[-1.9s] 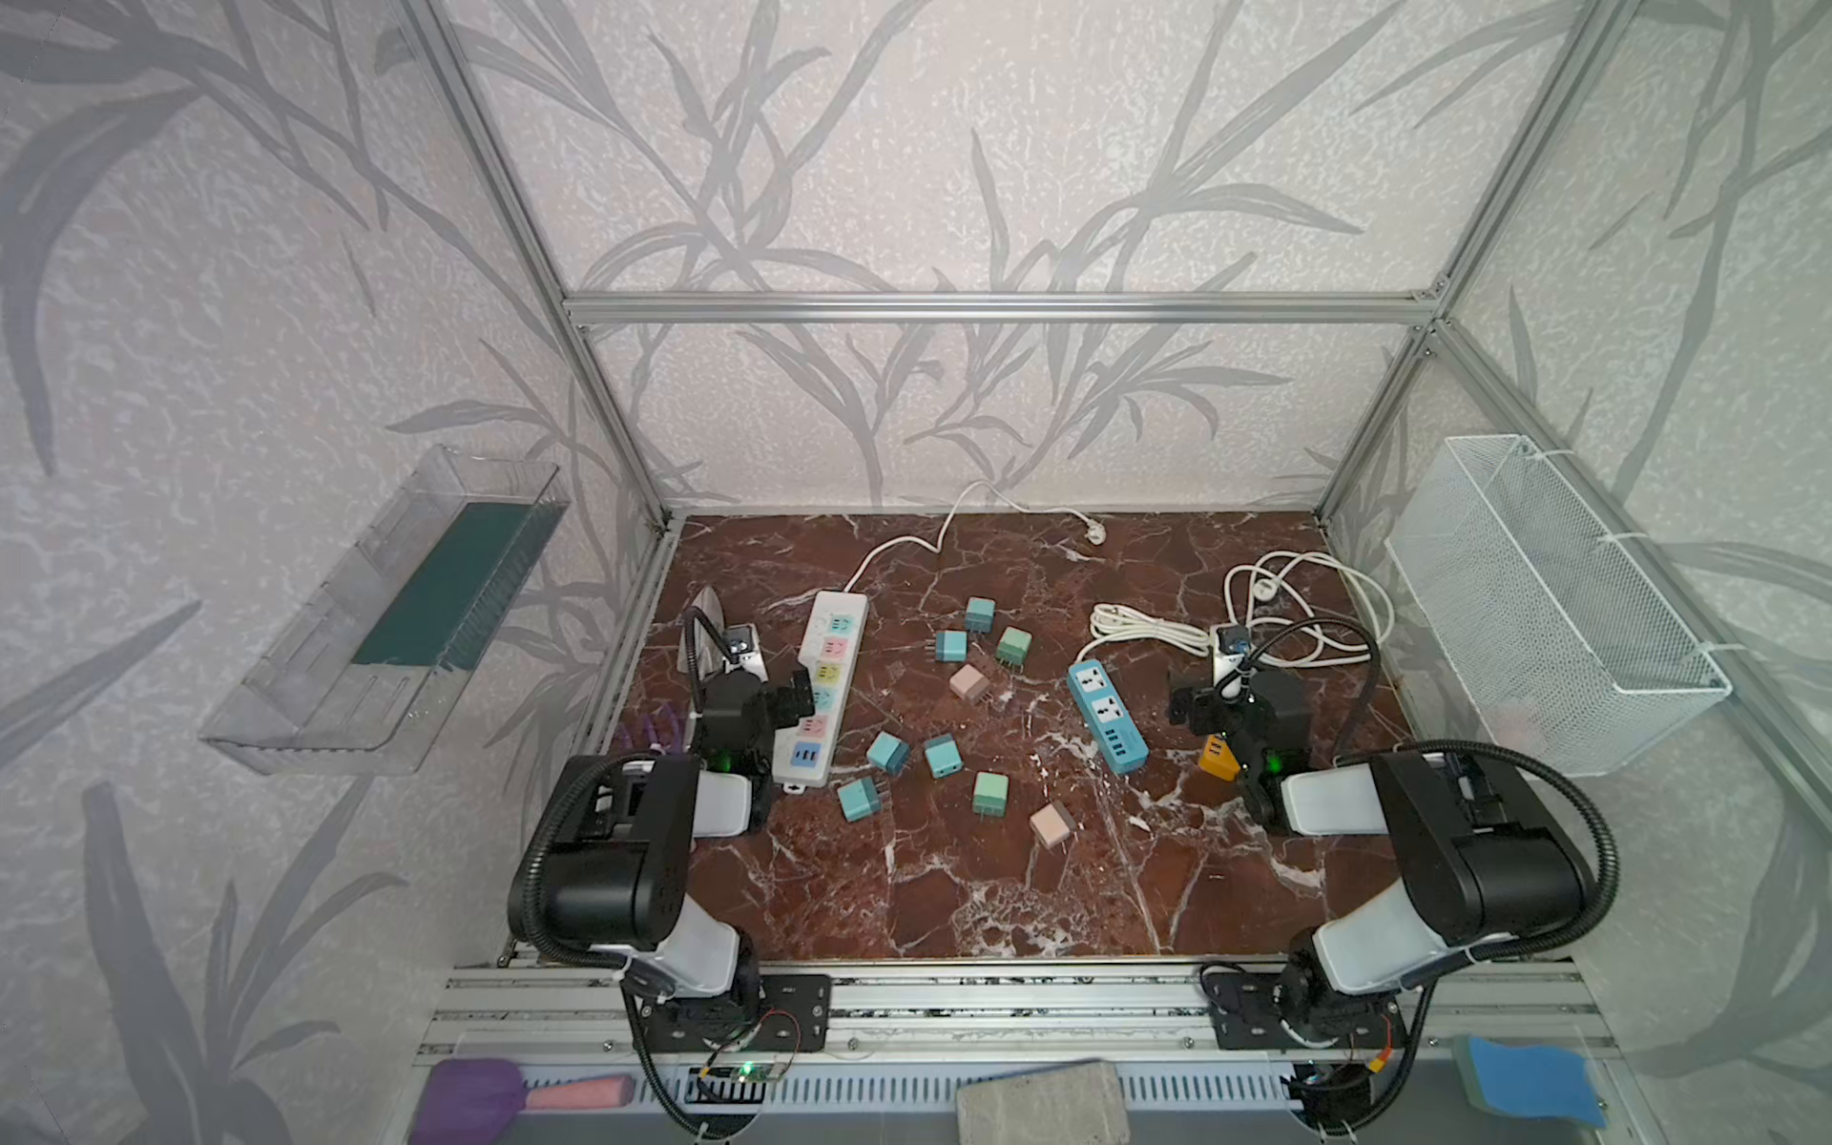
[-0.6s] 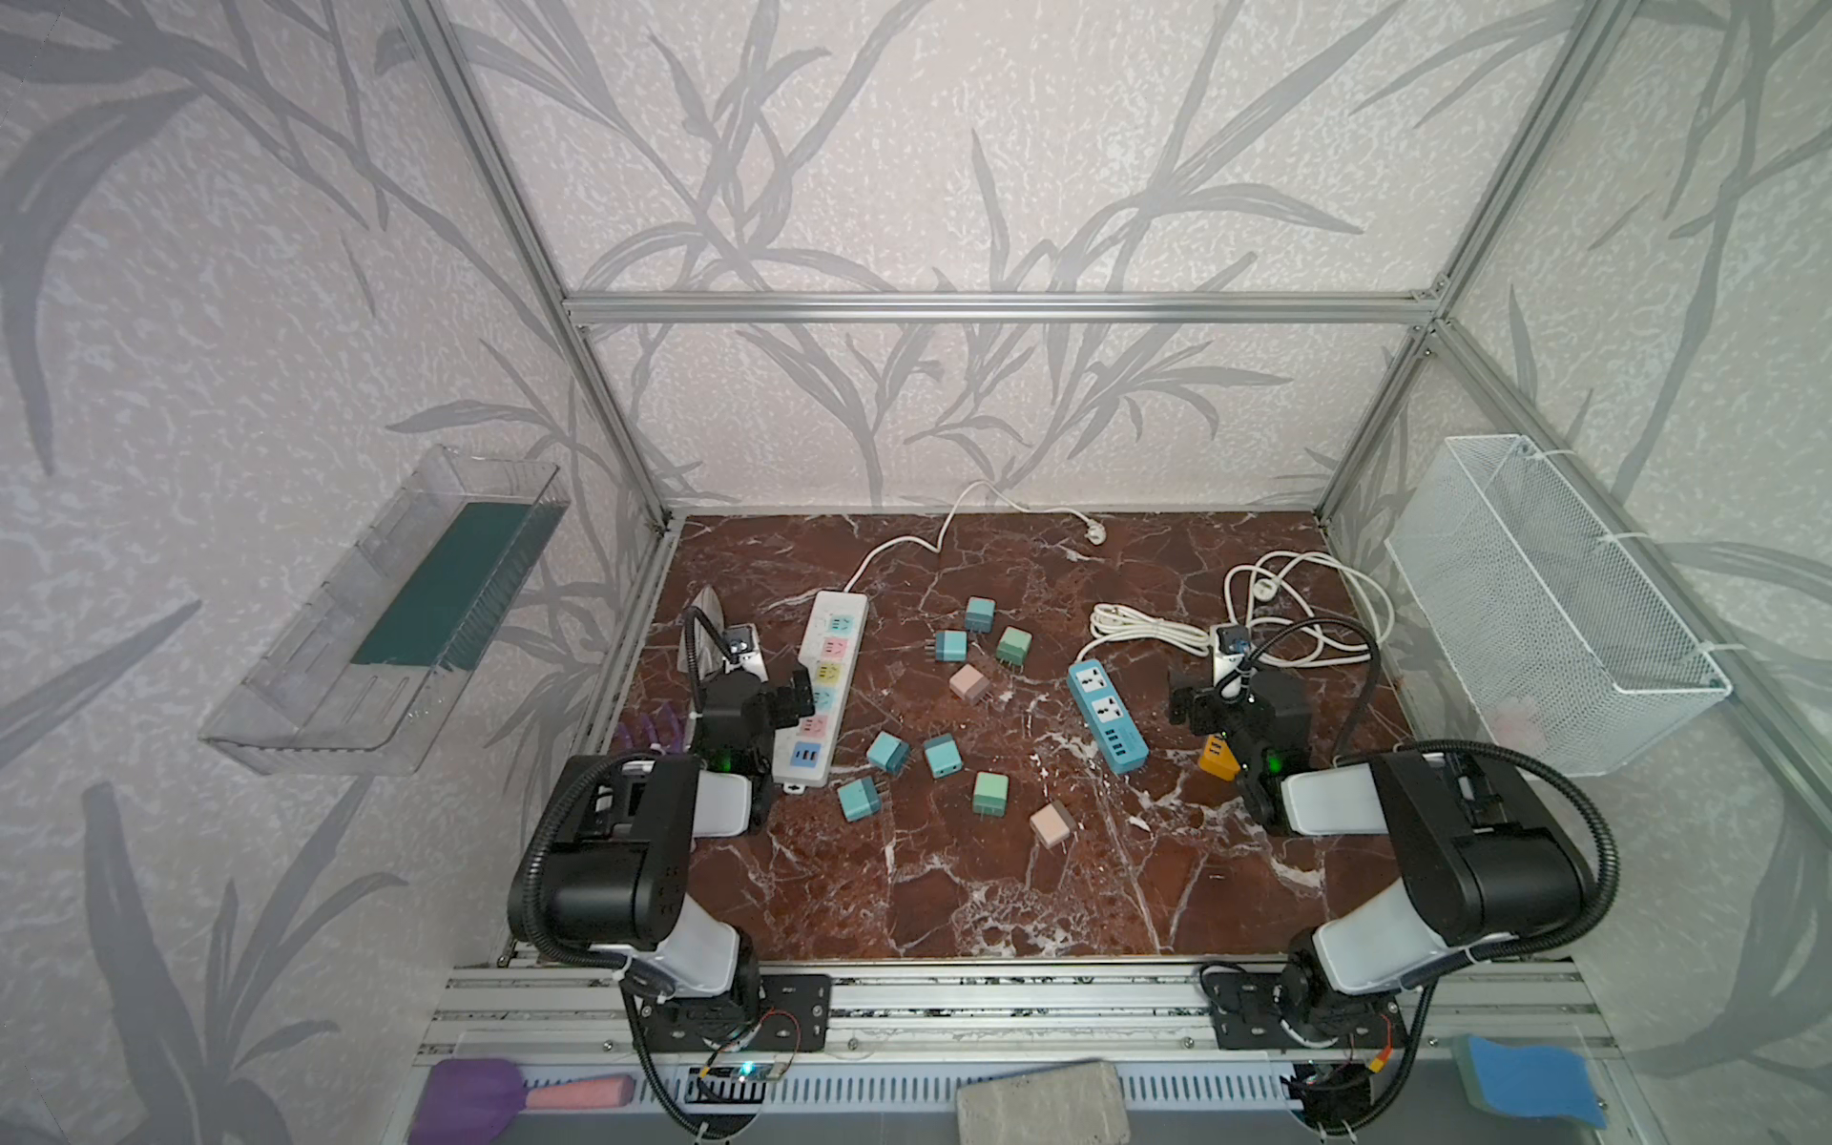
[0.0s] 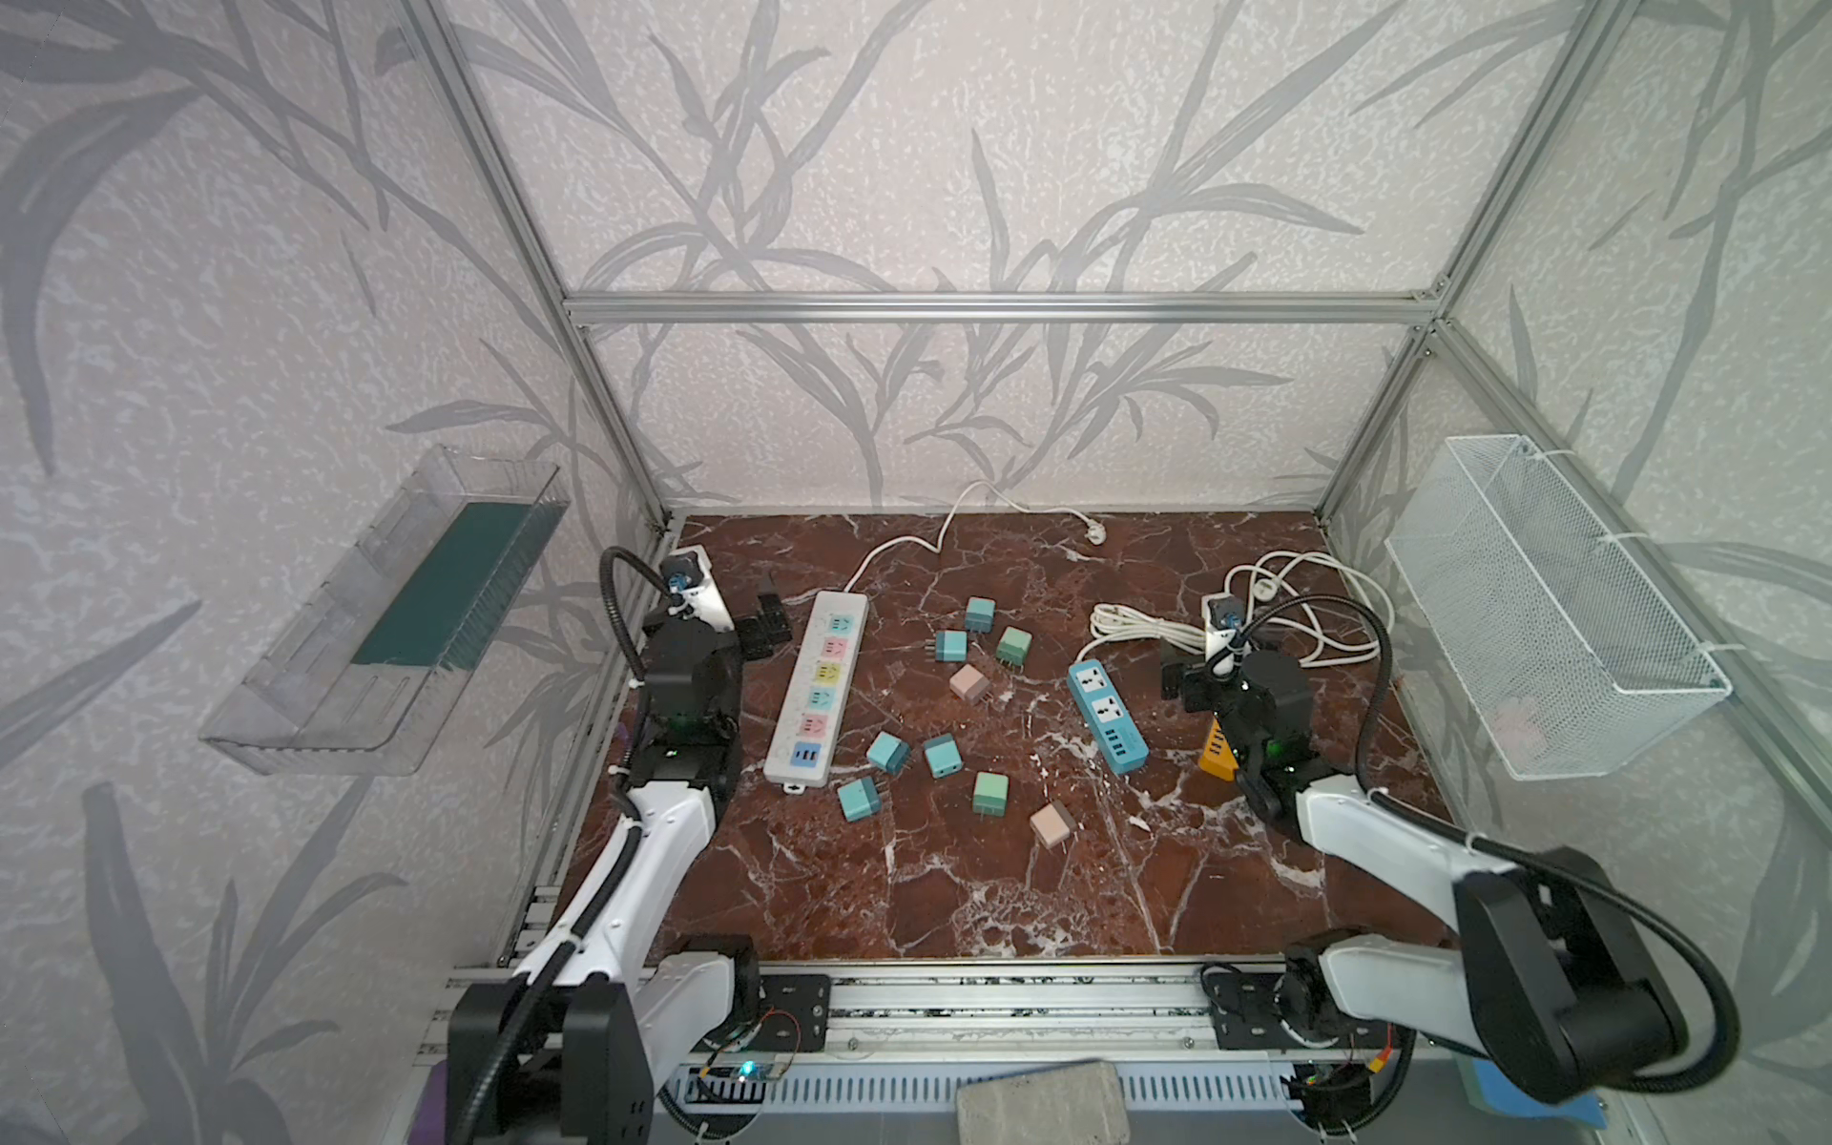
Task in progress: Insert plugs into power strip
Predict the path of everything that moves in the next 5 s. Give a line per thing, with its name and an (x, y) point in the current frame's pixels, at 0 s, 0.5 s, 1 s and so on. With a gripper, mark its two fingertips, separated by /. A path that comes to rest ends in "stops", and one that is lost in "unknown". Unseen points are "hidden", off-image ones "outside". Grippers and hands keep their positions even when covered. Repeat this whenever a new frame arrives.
white power strip: (819, 687) (819, 687) (819, 687) (819, 687) (819, 687) (820, 689) (833, 698) (851, 711) stops
teal cube plug: (856, 799) (856, 799) (856, 799) (856, 799) (856, 799) (856, 799) (865, 810) (880, 828) stops
robot's left gripper: (688, 591)/(768, 576) (712, 610)/(766, 571) (742, 696)/(796, 660) (765, 683)/(833, 666) (777, 694)/(845, 693) (783, 705)/(843, 706) (814, 725)/(866, 719) (841, 737)/(892, 725) (834, 738)/(886, 725) (818, 730)/(883, 723) (836, 721)/(899, 711)
robot's right gripper: (1164, 639)/(1238, 627) (1179, 601)/(1239, 617) (1082, 683)/(1148, 678) (1070, 695)/(1133, 684) (1070, 703)/(1134, 690) (1070, 708)/(1134, 695) (1073, 710)/(1136, 697) (1074, 710)/(1138, 697) (1075, 709)/(1139, 696) (1082, 710)/(1147, 697) (1096, 720)/(1164, 711)

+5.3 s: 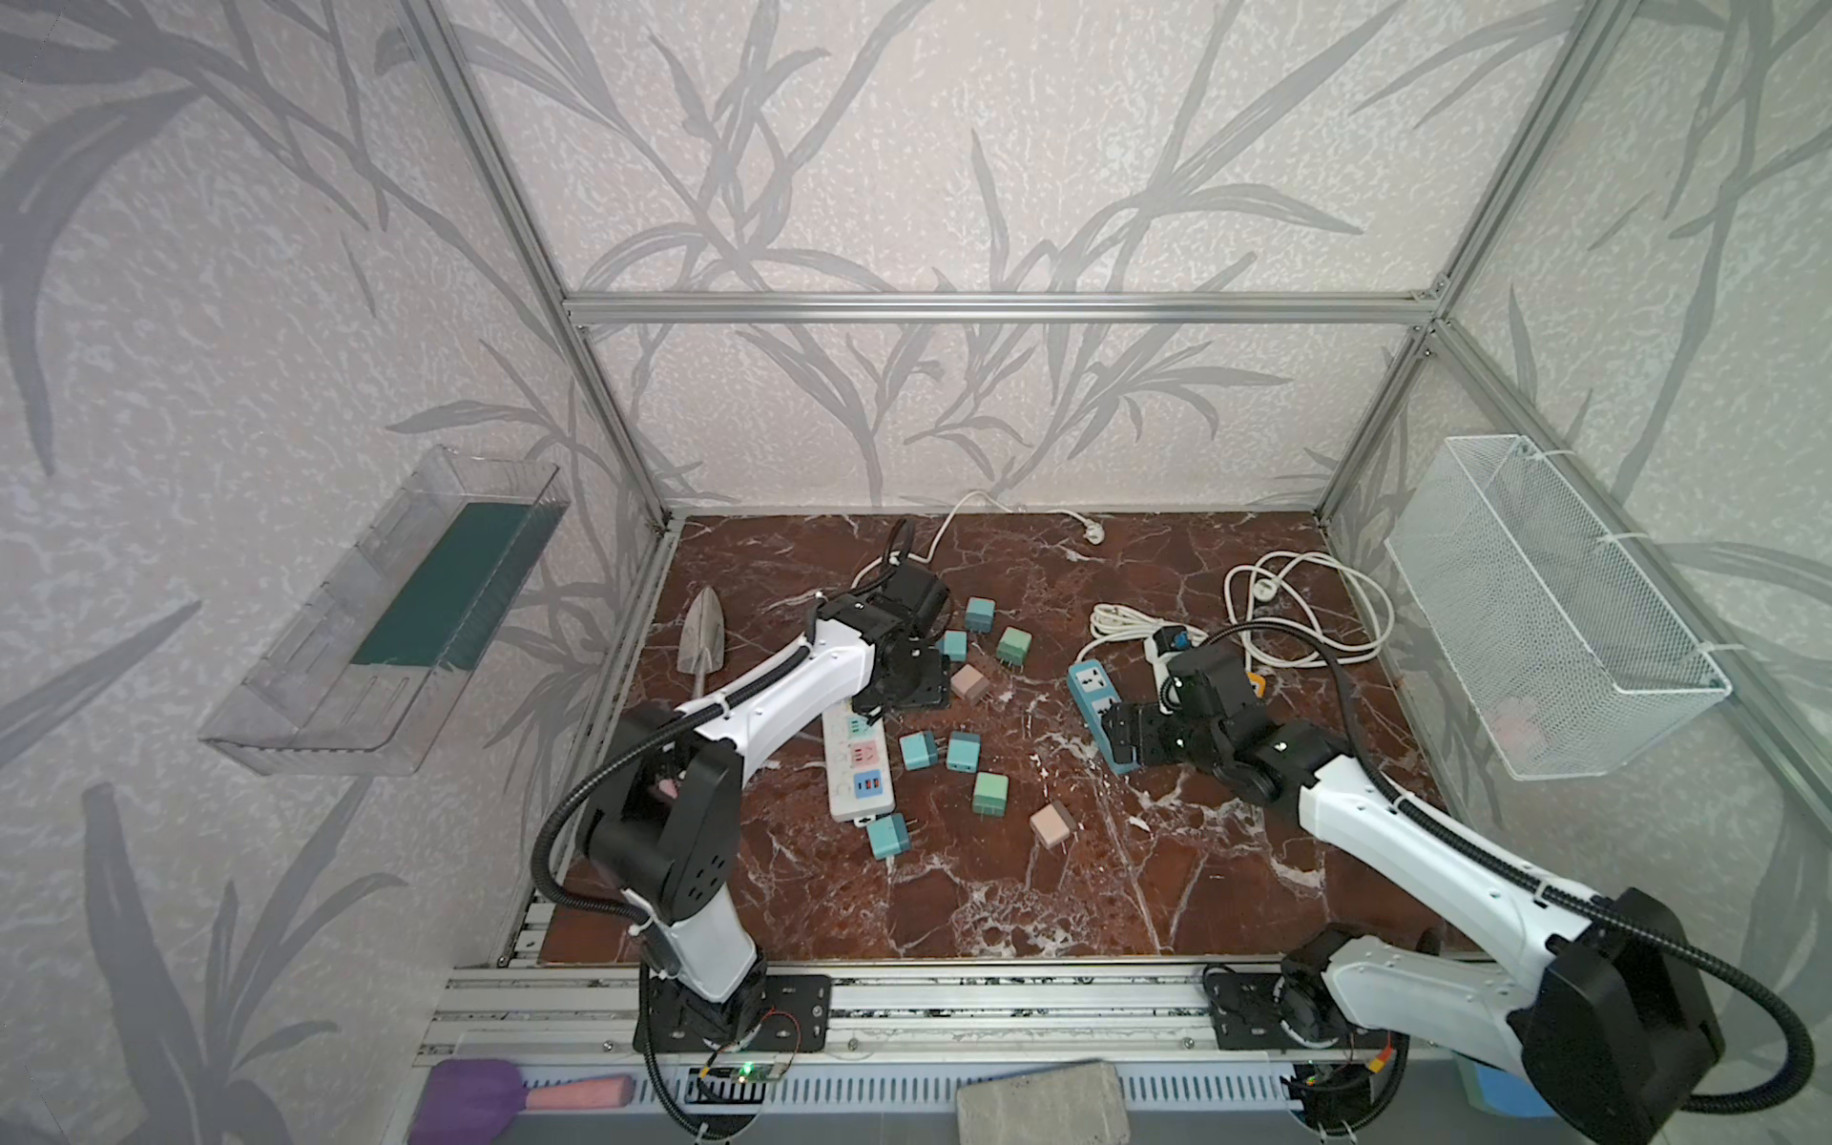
robot's left gripper: (884, 699)/(939, 697) (915, 688)/(964, 679) (930, 703)/(973, 676) (942, 683)/(983, 663) (966, 692)/(1000, 684) (958, 696)/(1011, 692) (918, 674)/(964, 665) (966, 701)/(1012, 698) (965, 704)/(1002, 702) stops
robot's right gripper: (1103, 720)/(1167, 714) (1099, 717)/(1163, 711) (1094, 723)/(1161, 716) (1095, 724)/(1162, 716) (1096, 722)/(1163, 714) (1083, 724)/(1148, 711) (1048, 706)/(1106, 690) (1098, 706)/(1161, 698) stops

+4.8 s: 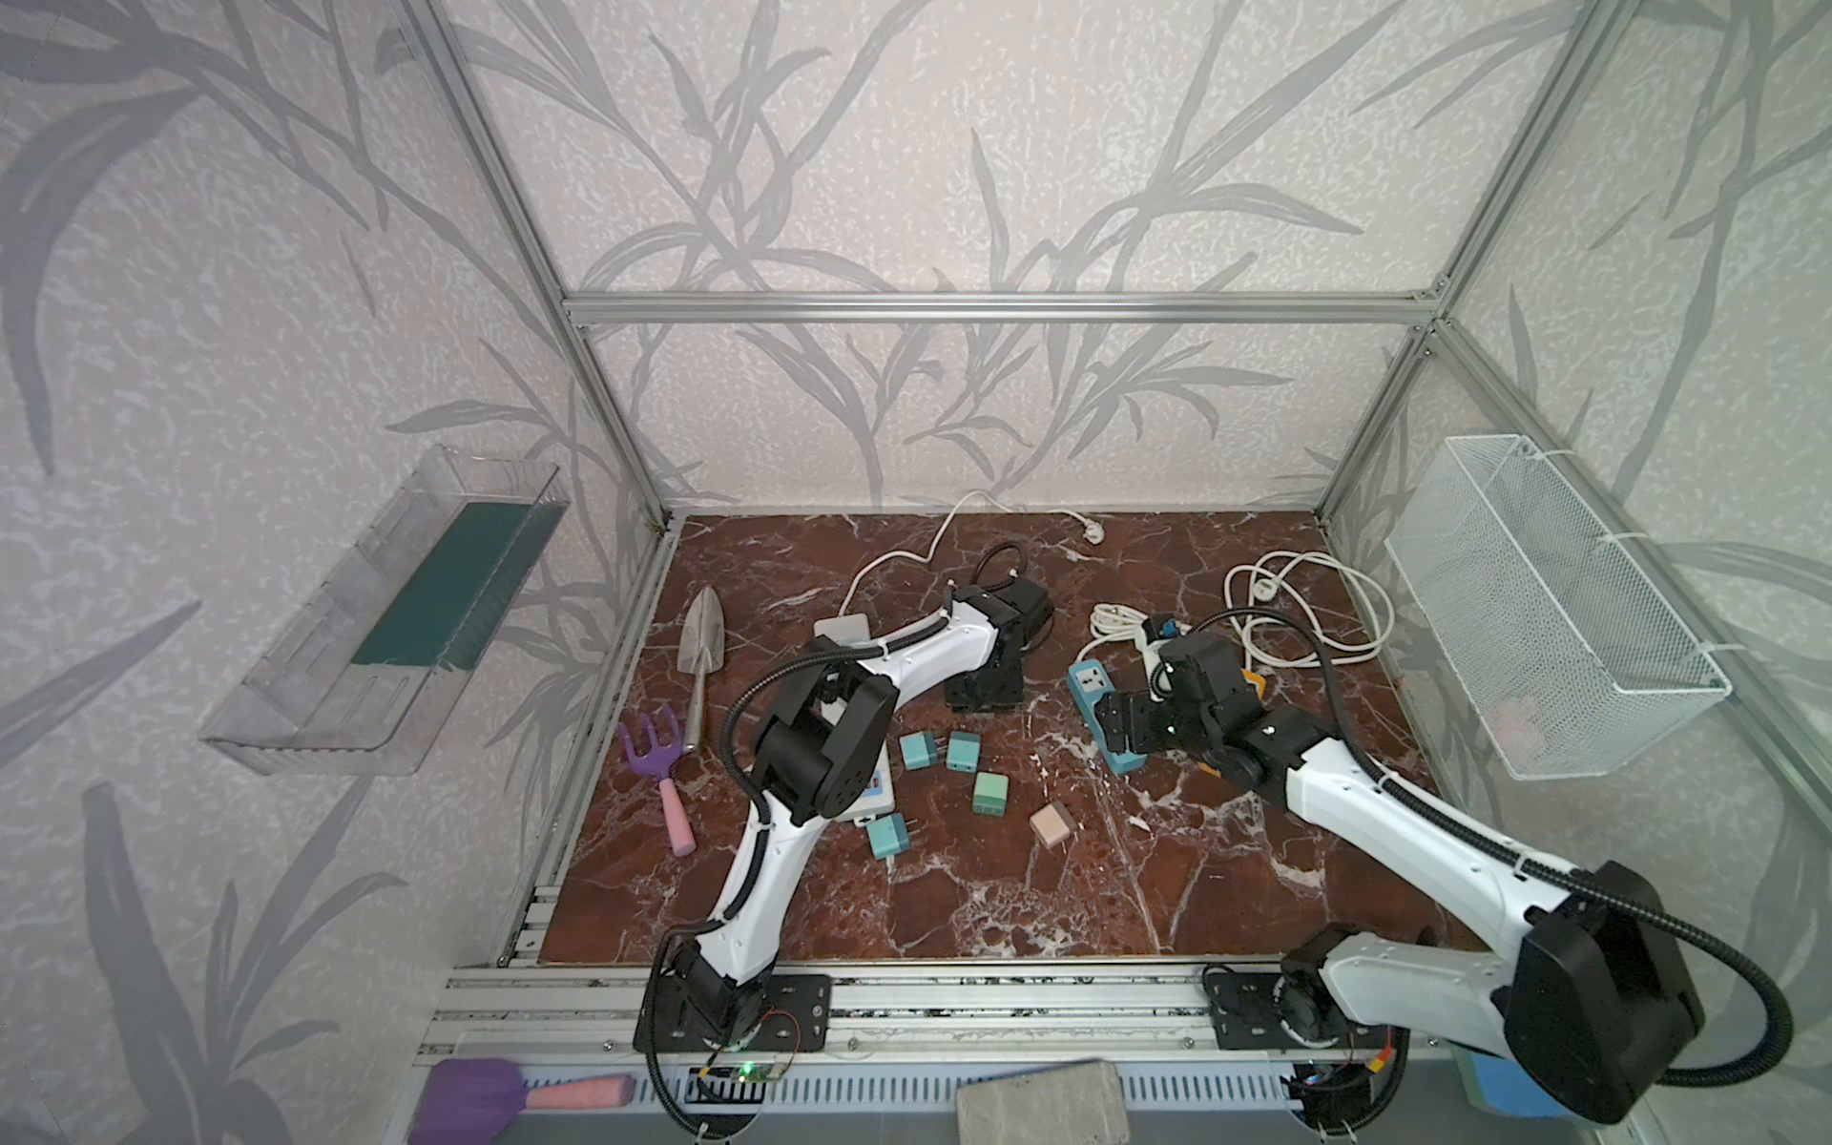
pink cube plug: hidden hidden (996, 661) (1025, 676) (1028, 676) (1030, 669) (1045, 634) (1048, 635) (1048, 640) stops
robot's left gripper: (968, 709)/(993, 708) (977, 656)/(1003, 661) (980, 657)/(1003, 676) (1010, 668)/(1029, 693) (1015, 671)/(1032, 696) (1004, 661)/(1031, 696) (863, 627)/(942, 644) (798, 670)/(869, 658) (810, 704)/(879, 693) (826, 717)/(881, 706) (848, 716)/(900, 707)
robot's right gripper: (1097, 708)/(1160, 700) (1095, 702)/(1152, 692) (1064, 683)/(1095, 673) (1023, 684)/(1056, 669) (1007, 686)/(1030, 676) (1007, 680)/(1021, 675) (1038, 633)/(1054, 629) (1040, 644)/(1057, 639) (1039, 647)/(1055, 643) stops

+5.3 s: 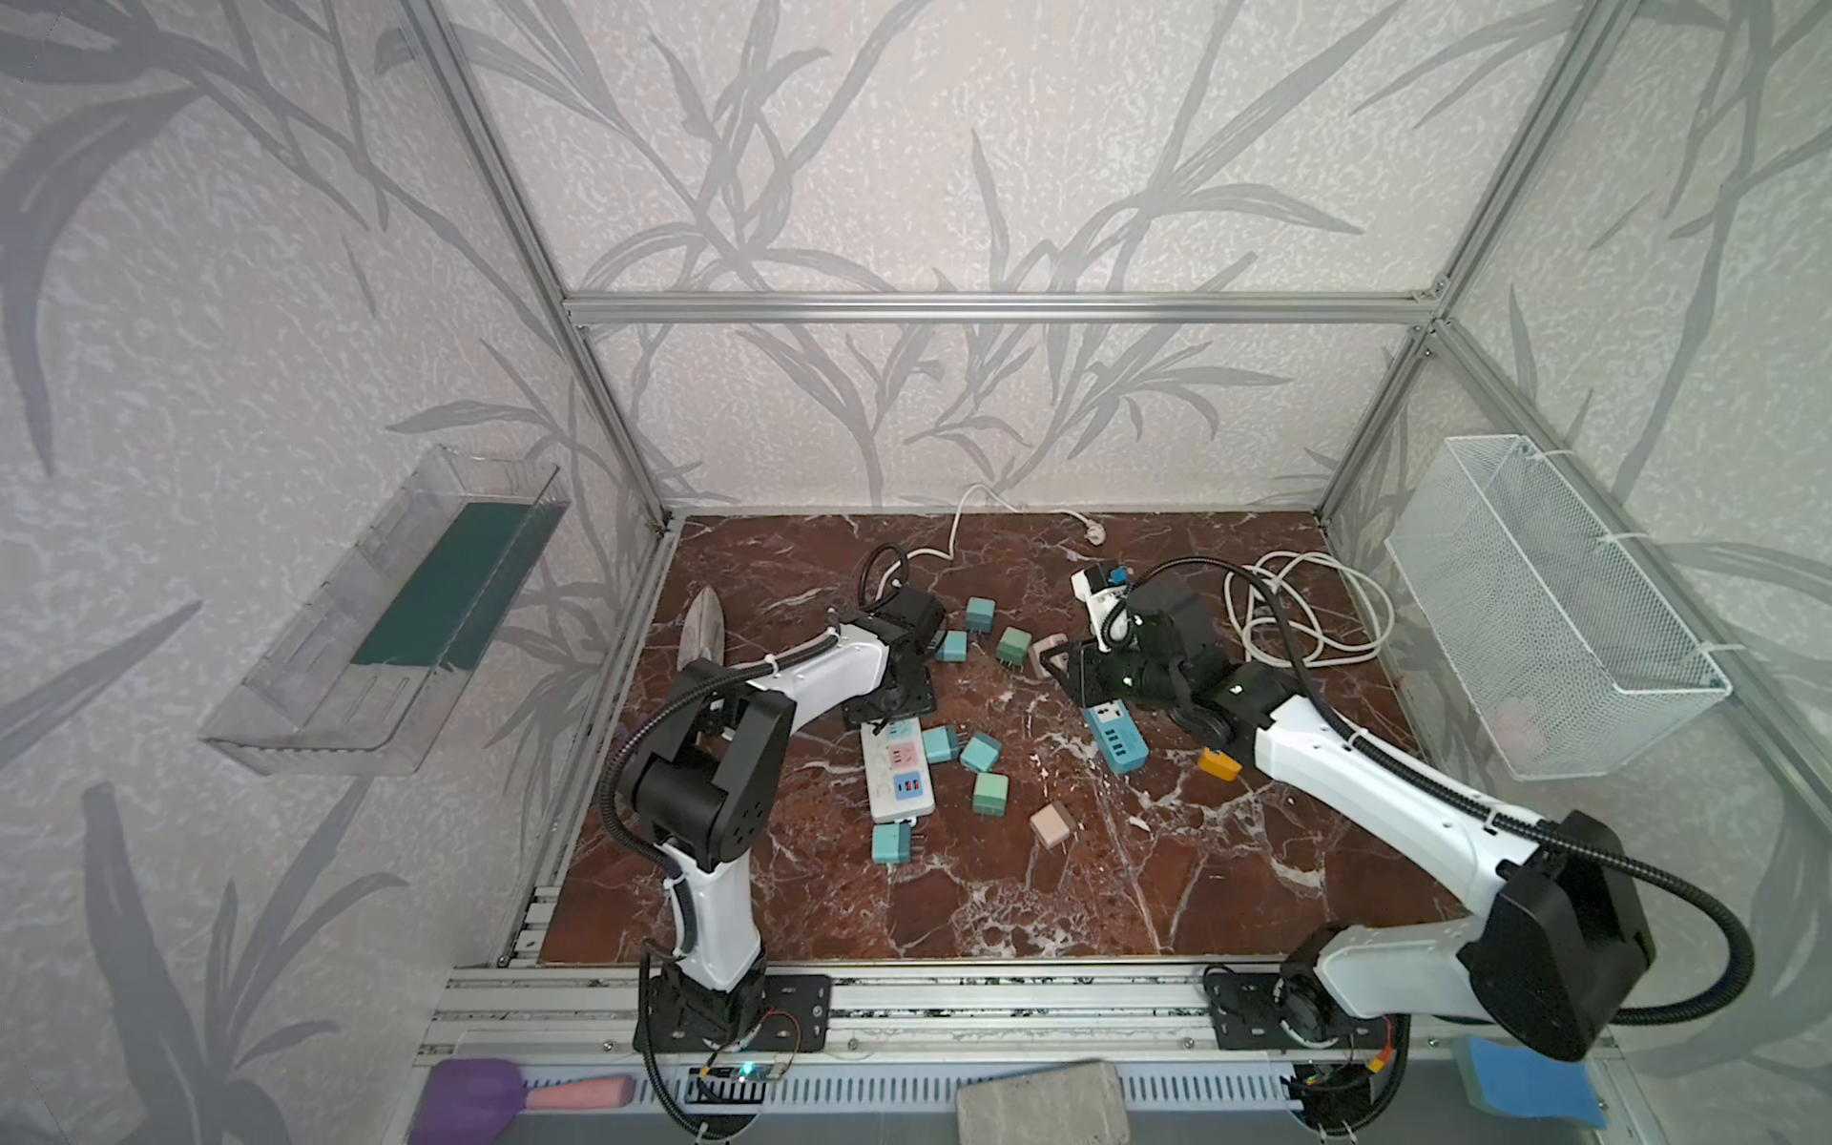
robot's left gripper: (866, 718)/(917, 708) (852, 695)/(915, 681) (780, 666)/(846, 633) (772, 653)/(833, 615) stops
robot's right gripper: (1041, 657)/(1057, 654) (1001, 664)/(1018, 659) (908, 665)/(926, 658) (872, 651)/(890, 646) stops

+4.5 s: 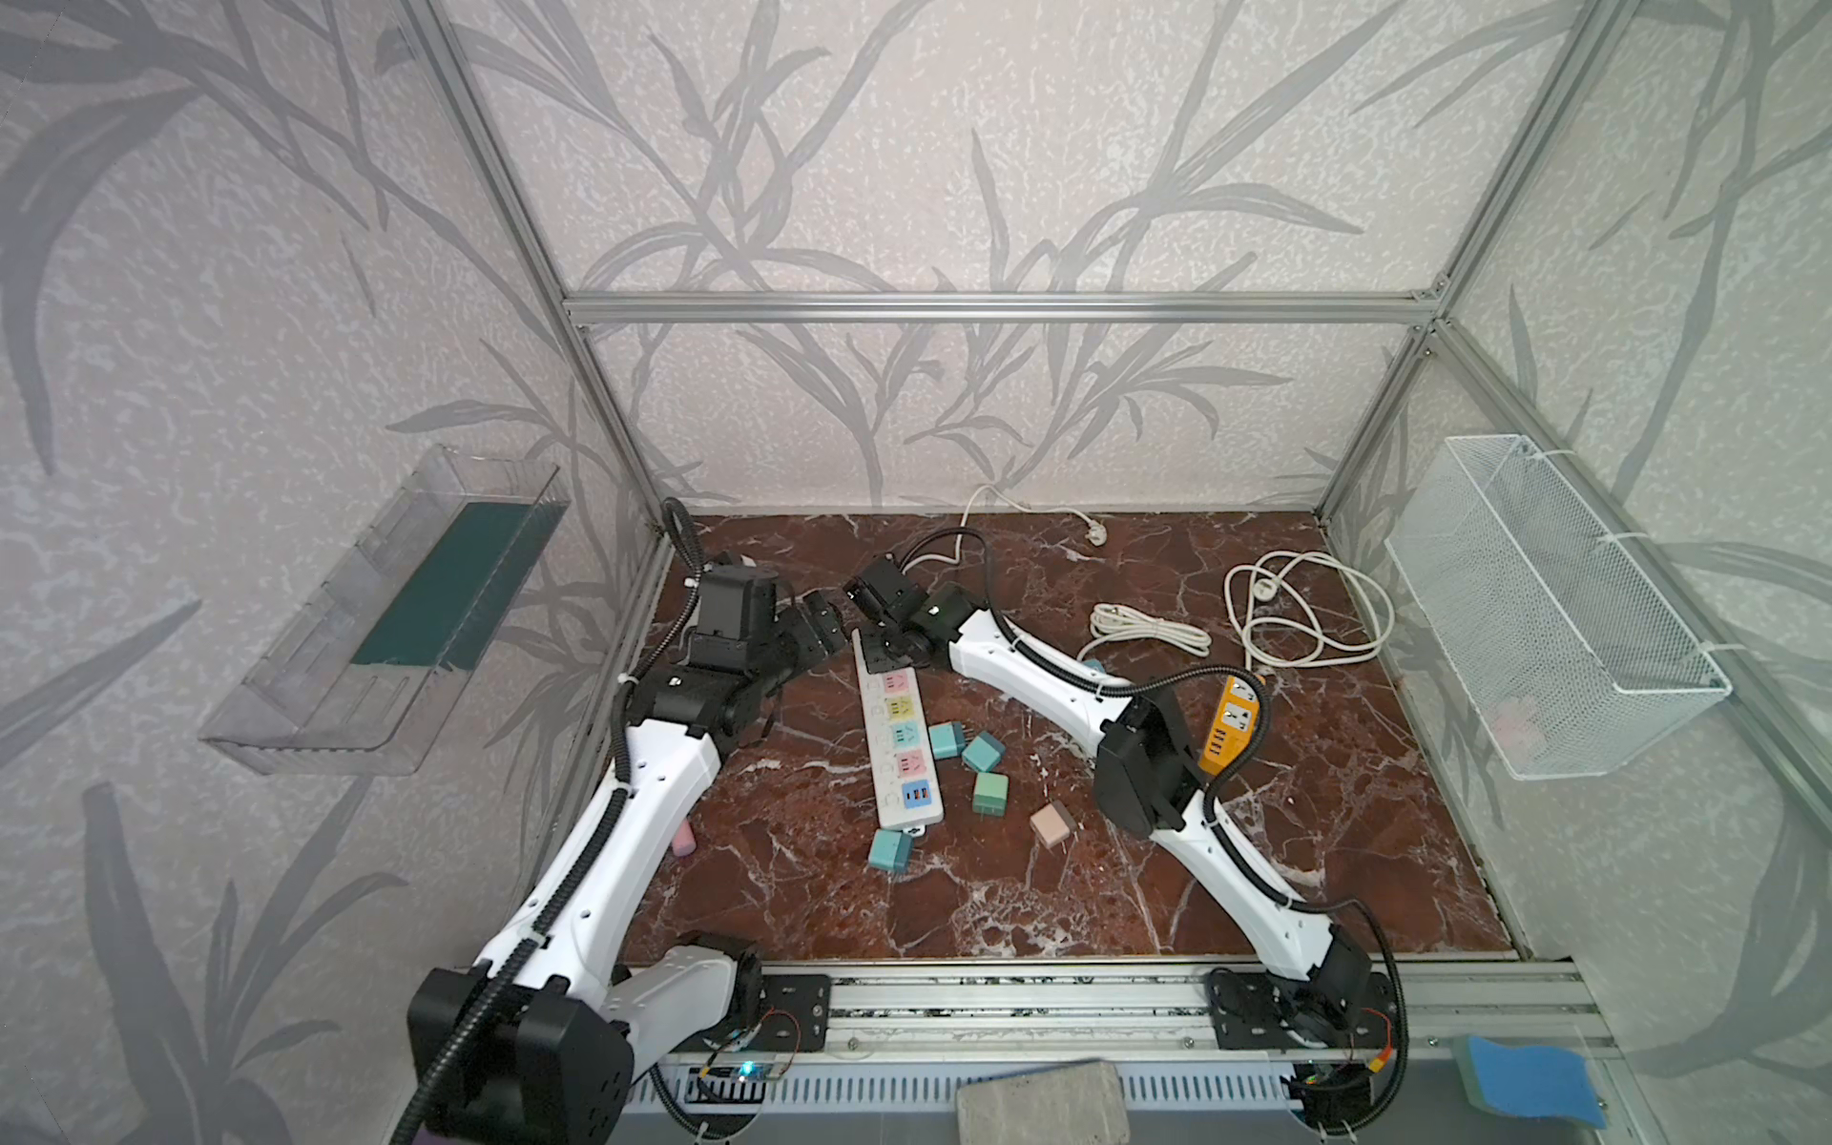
white power strip: (896, 724) (898, 726) (909, 729) (925, 733) stops
robot's left gripper: (775, 650)/(835, 613) (775, 650)/(835, 613) (774, 650)/(834, 613) (774, 650)/(834, 613) (774, 649)/(834, 613) (773, 649)/(833, 613) (773, 648)/(833, 612) (777, 648)/(836, 613) (774, 648)/(833, 613) (775, 645)/(834, 610) (796, 669)/(858, 642)
robot's right gripper: (880, 645)/(897, 641) (878, 646)/(896, 642) (883, 647)/(902, 643) (905, 658)/(923, 654) (906, 665)/(923, 660) (895, 675)/(925, 666) (907, 687)/(949, 672) (897, 634)/(935, 623) (908, 653)/(939, 644) (902, 647)/(936, 636) (1016, 695)/(1053, 685)

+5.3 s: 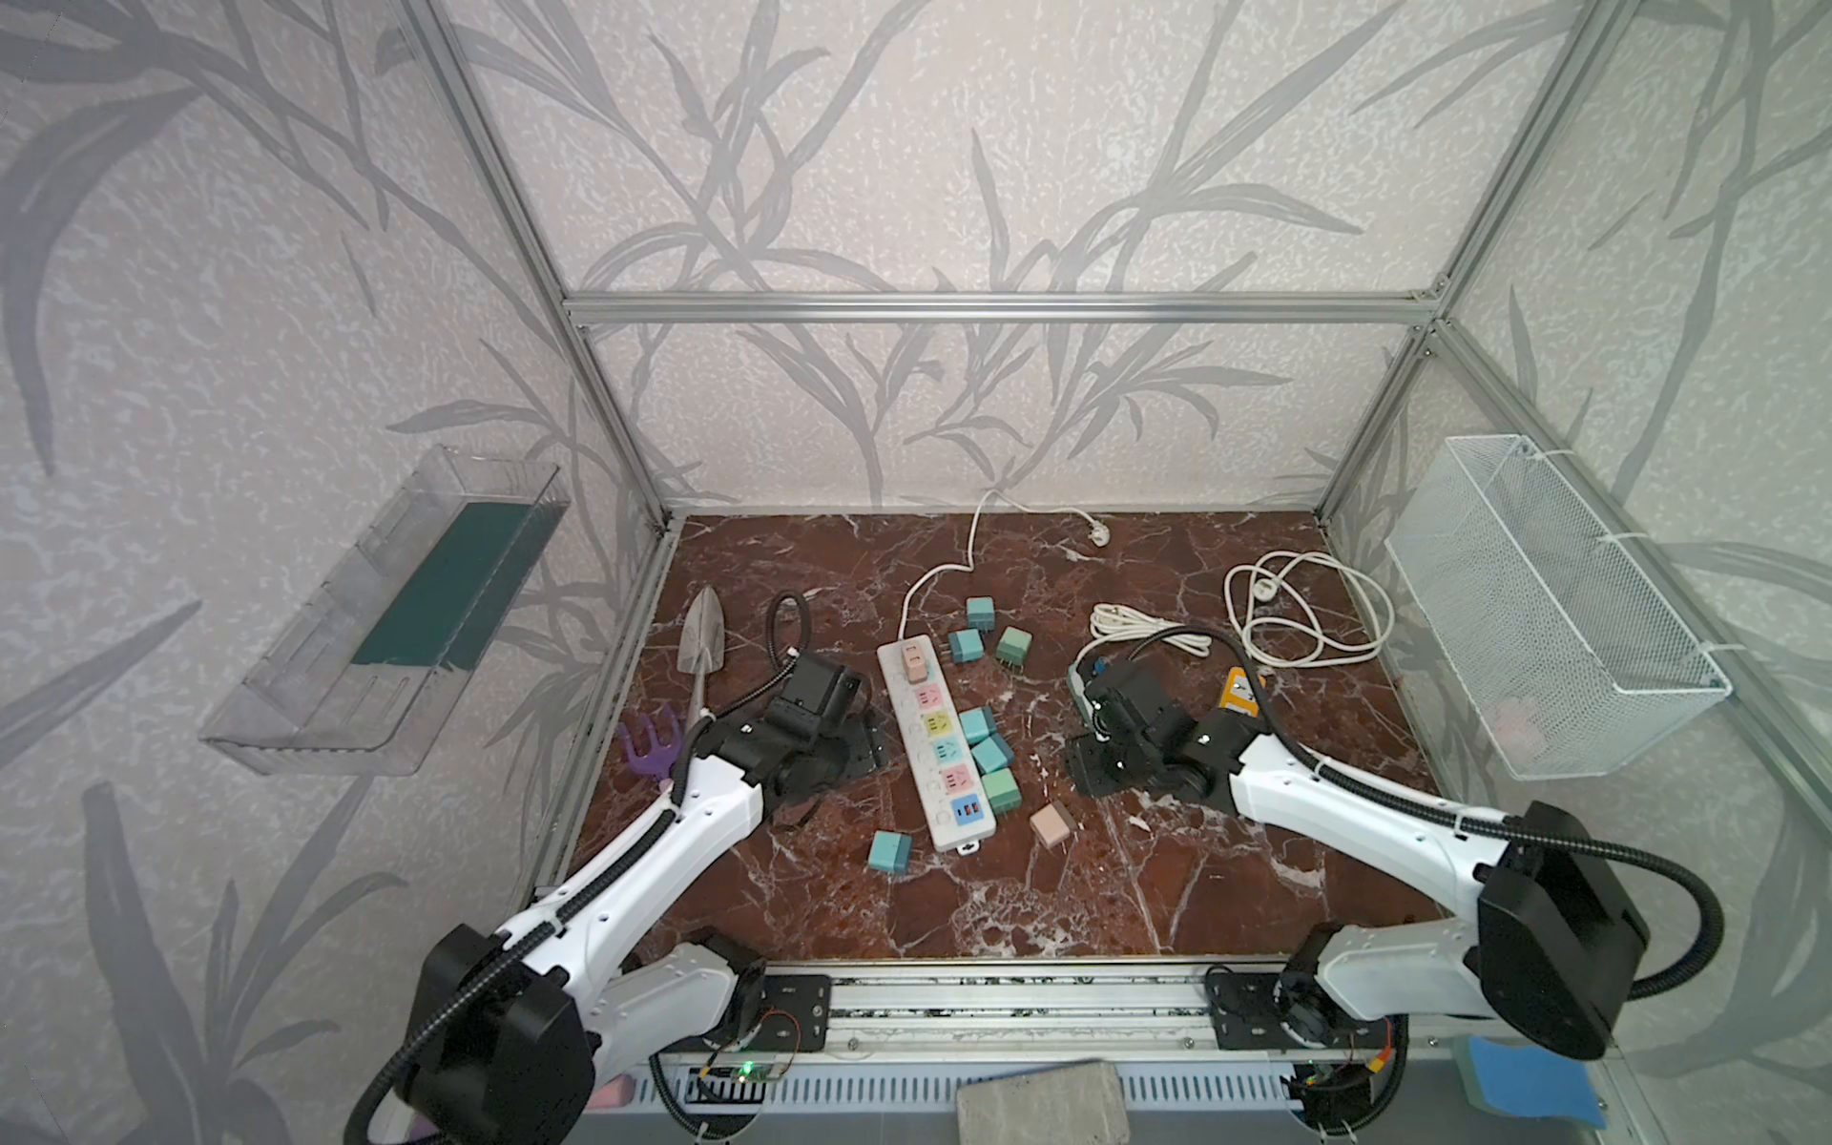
teal cube plug: (890, 850) (890, 850) hidden hidden hidden hidden hidden hidden (1013, 707) stops
robot's left gripper: (821, 769)/(880, 744) (846, 851)/(903, 814) (876, 880)/(910, 818) (885, 872)/(905, 827) (882, 871)/(899, 831) (872, 857)/(887, 830) (847, 798)/(871, 780) (931, 678)/(959, 683) (992, 697)/(1009, 723) stops
robot's right gripper: (1065, 761)/(1104, 748) (1066, 767)/(1107, 752) (1066, 760)/(1110, 743) (1070, 763)/(1112, 747) (1071, 759)/(1112, 745) (1078, 756)/(1118, 743) (1083, 749)/(1122, 737) (1080, 735)/(1118, 724) (1052, 704)/(1070, 697) (1009, 708)/(1031, 698) (1003, 705)/(1015, 698)

